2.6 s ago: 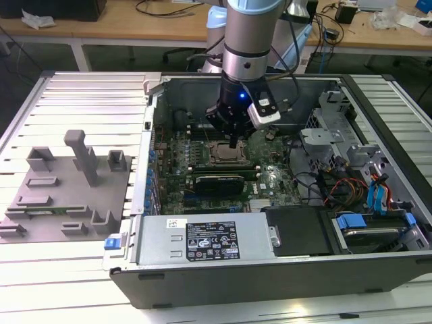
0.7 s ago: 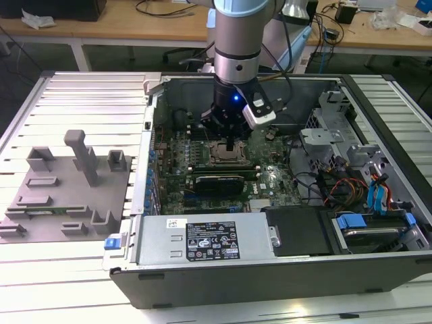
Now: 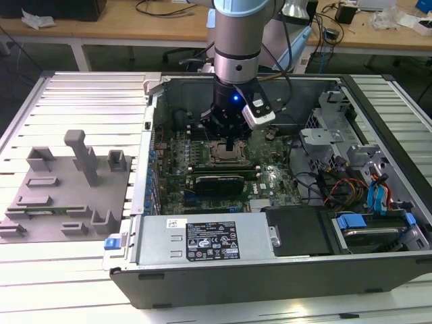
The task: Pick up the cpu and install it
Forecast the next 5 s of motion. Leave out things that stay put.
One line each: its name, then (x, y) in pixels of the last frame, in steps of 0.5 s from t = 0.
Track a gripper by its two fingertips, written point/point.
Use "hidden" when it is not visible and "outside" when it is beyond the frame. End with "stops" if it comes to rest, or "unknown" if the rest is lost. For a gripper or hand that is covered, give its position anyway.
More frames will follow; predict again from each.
gripper: (229, 149)/(229, 149) (229, 149)/(229, 149) (229, 149)/(229, 149) (229, 148)/(229, 148) (231, 139)/(230, 139) (231, 136)/(231, 136) (228, 137)/(228, 137) (227, 137)/(227, 137) (211, 137)/(211, 137) (202, 134)/(201, 134) (197, 128)/(196, 128)

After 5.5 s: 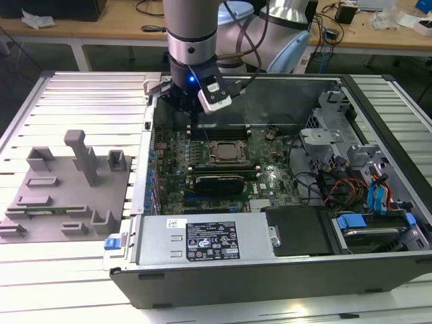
thin metal CPU socket lever: (205, 133) (205, 133) (205, 133) (206, 133) (208, 133) (216, 134) (223, 135) stops
gripper: (195, 121)/(195, 121) (195, 121)/(194, 121) (195, 123)/(194, 123) (197, 123)/(197, 123) (202, 123)/(201, 123) (209, 124)/(208, 124) (209, 124)/(209, 124) (210, 124)/(210, 124) (211, 126)/(211, 126) (213, 128)/(213, 128) (214, 131)/(214, 131)

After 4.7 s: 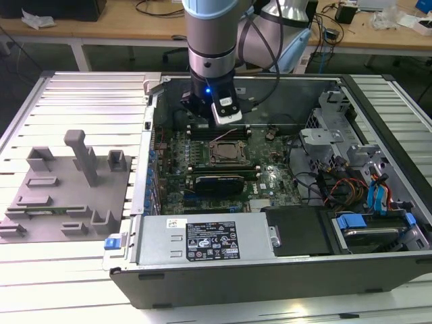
gripper: (213, 129)/(213, 129) (214, 131)/(214, 131) (215, 133)/(215, 133) (219, 135)/(219, 135) (220, 133)/(220, 133) (224, 132)/(224, 132) (226, 133)/(225, 133) (227, 135)/(227, 135) stops

